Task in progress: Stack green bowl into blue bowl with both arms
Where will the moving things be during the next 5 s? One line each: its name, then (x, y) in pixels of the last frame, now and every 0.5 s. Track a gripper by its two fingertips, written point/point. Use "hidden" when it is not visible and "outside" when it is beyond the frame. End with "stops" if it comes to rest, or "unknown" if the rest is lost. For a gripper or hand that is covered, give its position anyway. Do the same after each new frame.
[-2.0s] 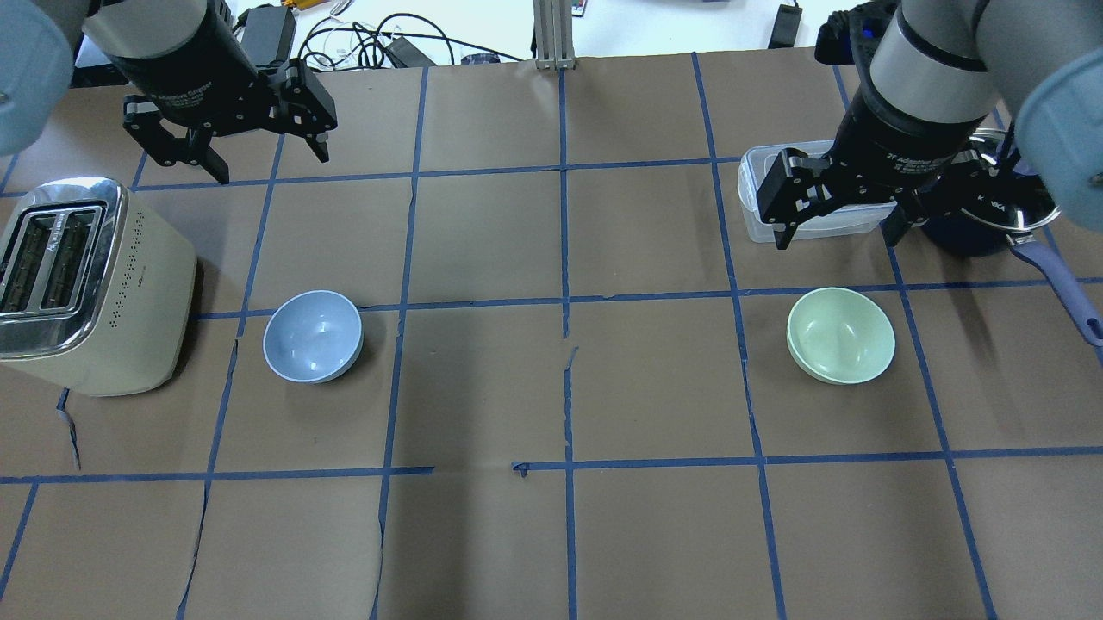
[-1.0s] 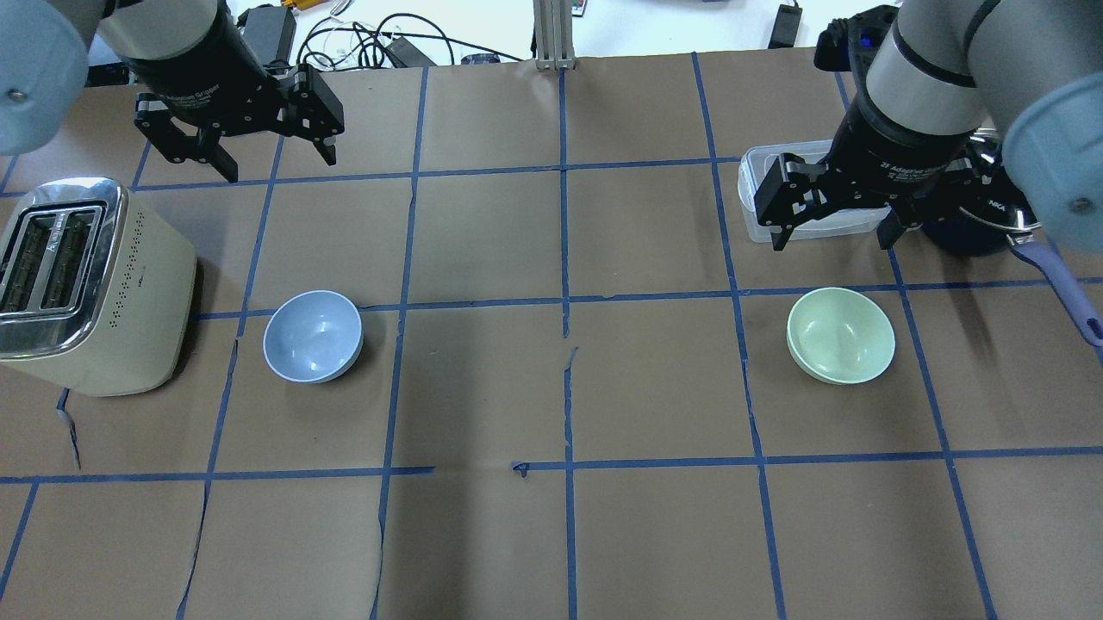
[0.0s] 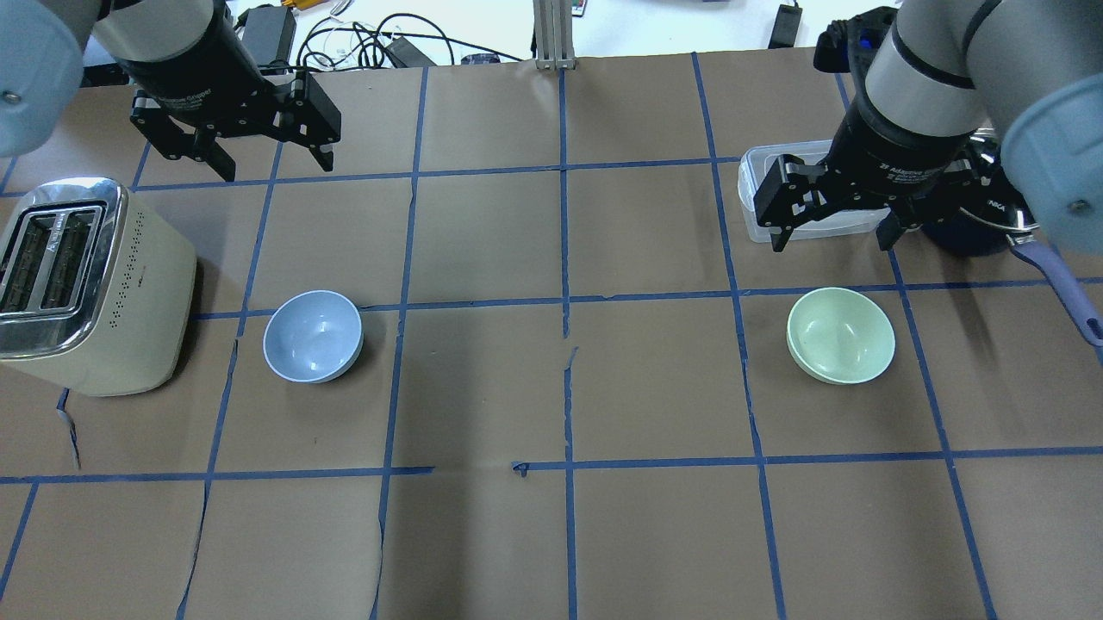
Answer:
blue bowl: (314, 336) (314, 336) (314, 336) (314, 336) (314, 336) (314, 336) (319, 336) (328, 329) (396, 305) (500, 294) (550, 312)
robot's left gripper: (231, 177)/(323, 168) (233, 183)/(325, 176) (227, 190)/(317, 184) (196, 218)/(280, 215) (190, 256)/(267, 253) (229, 317)/(294, 313) (268, 343)/(297, 342) (281, 339)/(291, 339) (337, 304)/(340, 304) (463, 308)/(466, 307) (513, 333)/(516, 332)
robot's right gripper: (778, 244)/(875, 243) (778, 245)/(875, 244) (778, 246)/(875, 245) (777, 248)/(874, 248) (778, 249)/(874, 248) (785, 235)/(878, 234) (786, 235)/(870, 238) (776, 286)/(849, 292) (765, 310)/(834, 315) (759, 321)/(825, 327) (766, 335)/(812, 339)

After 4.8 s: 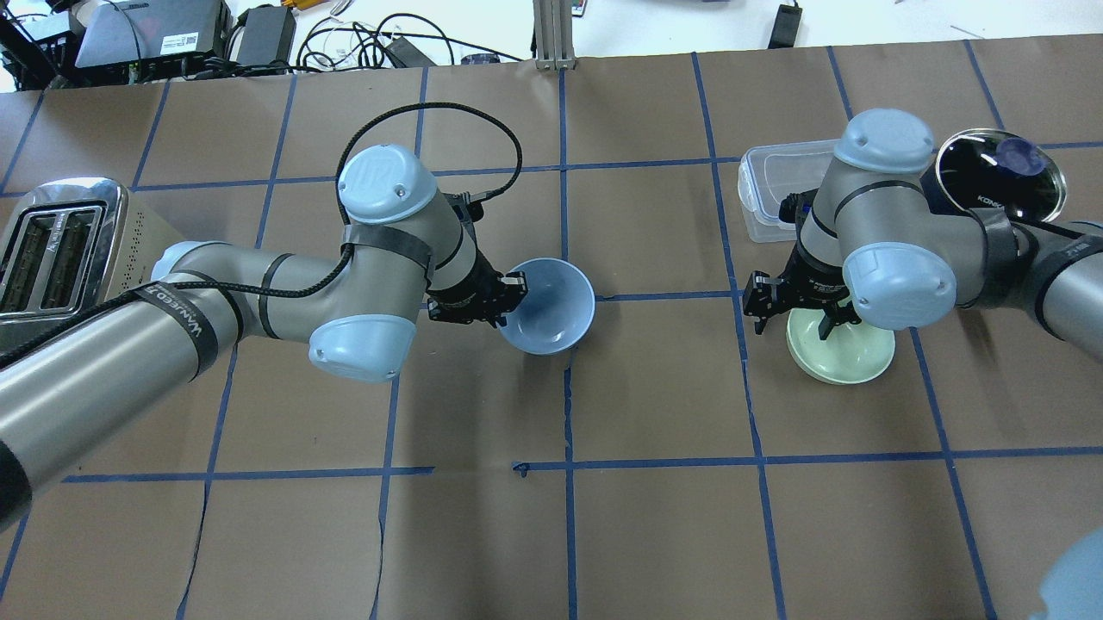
blue bowl: (546, 307) (555, 318) (563, 329) stops
green bowl: (841, 336) (843, 332) (844, 327) (817, 301) (746, 288) (680, 300) (614, 314) (568, 324) stops
robot's left gripper: (499, 322)/(502, 321) (520, 339)/(522, 338) (511, 334)/(532, 329) (422, 268)/(490, 257) (265, 191)/(347, 185) (231, 173)/(320, 166) (255, 178)/(343, 170) (261, 186)/(347, 178) (261, 184)/(347, 175) (252, 185)/(339, 178) (248, 185)/(335, 177)
robot's right gripper: (759, 328)/(820, 334) (780, 339)/(798, 340) (790, 327)/(794, 328) (777, 288)/(781, 289) (693, 278)/(697, 278) (583, 286)/(587, 287) (536, 304)/(539, 305) (524, 311)/(527, 312) (520, 304)/(525, 306) (506, 275)/(558, 296) (569, 229)/(637, 247)

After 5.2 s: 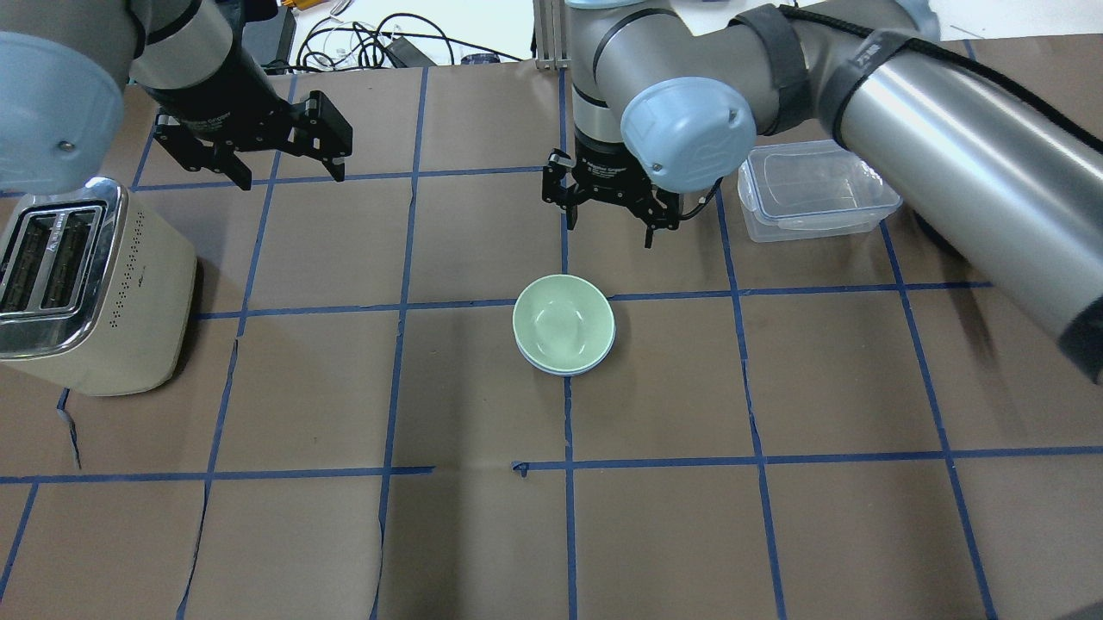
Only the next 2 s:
robot's right gripper: (599, 228)/(674, 241) (704, 254)/(789, 253) (740, 276)/(830, 271) (774, 275)/(868, 270) (785, 271)/(882, 268)

